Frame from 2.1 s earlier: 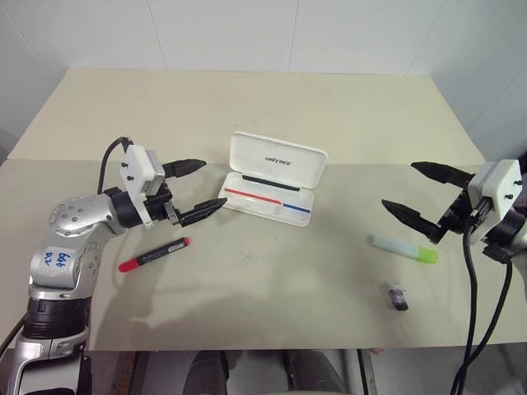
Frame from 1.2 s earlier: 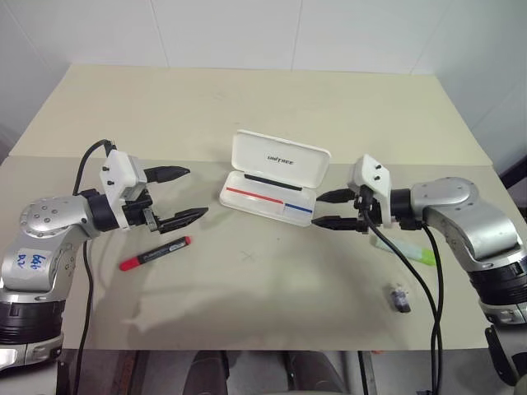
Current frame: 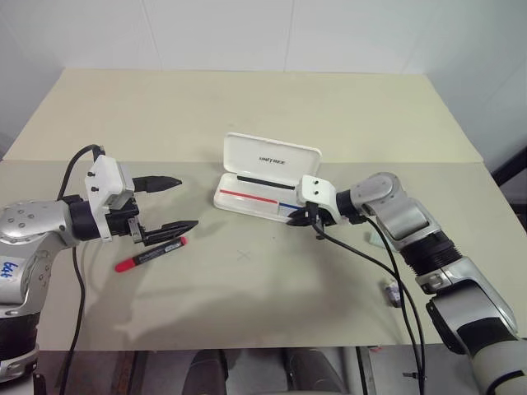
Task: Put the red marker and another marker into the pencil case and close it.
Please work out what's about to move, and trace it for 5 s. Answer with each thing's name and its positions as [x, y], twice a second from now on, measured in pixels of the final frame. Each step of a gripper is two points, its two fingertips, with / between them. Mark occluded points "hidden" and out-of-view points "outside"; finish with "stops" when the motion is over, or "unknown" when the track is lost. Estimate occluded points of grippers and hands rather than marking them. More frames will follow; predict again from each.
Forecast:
white pencil case: [268, 179] [266, 198] [271, 222] stops
red and black marker: [152, 254] [152, 254] [152, 254] [152, 254] [152, 254] [152, 254] [151, 255] [158, 254] [197, 241] [253, 222] [269, 230]
left gripper: [182, 182]/[198, 222] [183, 178]/[200, 218] [189, 176]/[204, 217] [189, 182]/[204, 221] [172, 203]/[185, 243] [148, 231]/[154, 269] [149, 243]/[153, 271] [158, 249]/[161, 261] [197, 235]/[199, 247] [254, 216]/[255, 230] [269, 224]/[270, 237]
right gripper: [288, 216]/[286, 223] [294, 235]/[292, 242] [301, 258]/[301, 269] [294, 247]/[299, 273] [301, 206]/[302, 246] [304, 164]/[295, 210] [305, 165]/[294, 213] [312, 164]/[301, 211] [330, 172]/[317, 214] [375, 183]/[357, 221] [374, 183]/[353, 222]

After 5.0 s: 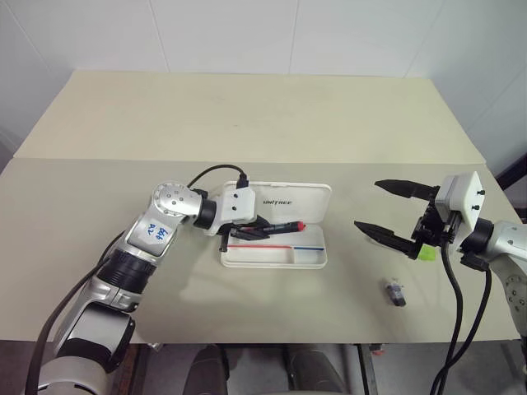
red and black marker: [269, 230] [269, 237] [268, 233] [268, 230] [268, 230] [268, 230] [268, 230] [268, 230] [268, 230] [269, 233] [271, 240]
pale highlighter with green cap: [403, 249] [403, 247] [402, 246] [401, 243] [393, 236] [349, 229] [283, 243] [258, 250] [253, 254] [251, 255] [255, 258]
left gripper: [269, 224]/[270, 237] [254, 207]/[251, 236] [233, 187]/[231, 226] [213, 172]/[213, 220] [203, 180]/[204, 228] [198, 186]/[199, 232] [189, 198]/[191, 240] [187, 198]/[191, 240] [187, 196]/[191, 239] [188, 195]/[193, 238] [192, 192]/[197, 235]
right gripper: [374, 183]/[353, 222] [383, 195]/[367, 232] [395, 212]/[384, 245] [405, 227]/[398, 254] [399, 230]/[394, 246] [356, 223]/[353, 241] [290, 235]/[288, 254] [265, 240]/[263, 259] [260, 244]/[259, 263] [260, 233]/[259, 257] [273, 206]/[271, 244]

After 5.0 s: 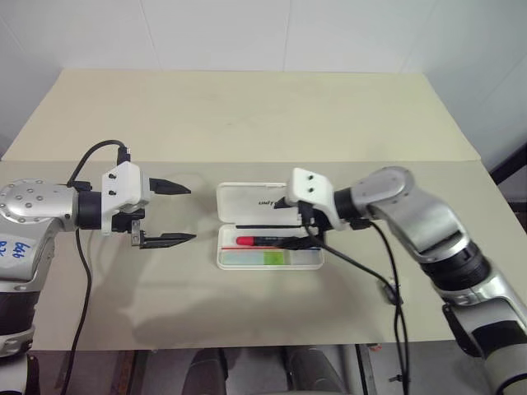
small dark wrapped eraser: [394, 294] [394, 294] [394, 294] [394, 294] [395, 294] [390, 290] [360, 259] [329, 250] [312, 252] [308, 258] [310, 258]
left gripper: [192, 192]/[197, 235] [244, 200]/[243, 246] [278, 219]/[273, 266] [279, 218]/[273, 264] [272, 216]/[266, 262] [264, 214]/[260, 259] [245, 212]/[243, 256] [229, 211]/[230, 255] [226, 213]/[229, 256] [224, 208]/[228, 252] [218, 198]/[222, 235]
right gripper: [273, 206]/[271, 244] [380, 226]/[369, 260] [456, 258]/[427, 281] [418, 283]/[388, 301] [410, 285]/[382, 297] [391, 288]/[381, 295] [359, 256]/[353, 266] [328, 244]/[325, 256] [312, 244]/[310, 259] [301, 231]/[301, 259] [303, 198]/[301, 239]

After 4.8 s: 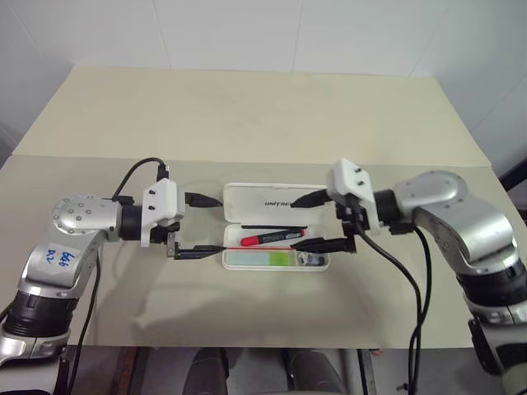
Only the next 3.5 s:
white pencil case: [272, 226] [272, 226] [272, 226] [274, 230] [276, 242] [276, 246] stops
left gripper: [223, 205]/[226, 248] [211, 187]/[215, 215] [211, 174]/[212, 182] [235, 186]/[235, 190] [245, 227]/[246, 231] [251, 244]/[252, 247] [236, 218]/[242, 232] [210, 174]/[224, 205]
right gripper: [290, 205]/[290, 246] [323, 187]/[317, 230] [333, 178]/[325, 222] [324, 178]/[316, 222] [311, 178]/[303, 224] [302, 177]/[293, 221] [313, 178]/[303, 221] [334, 179]/[322, 221]

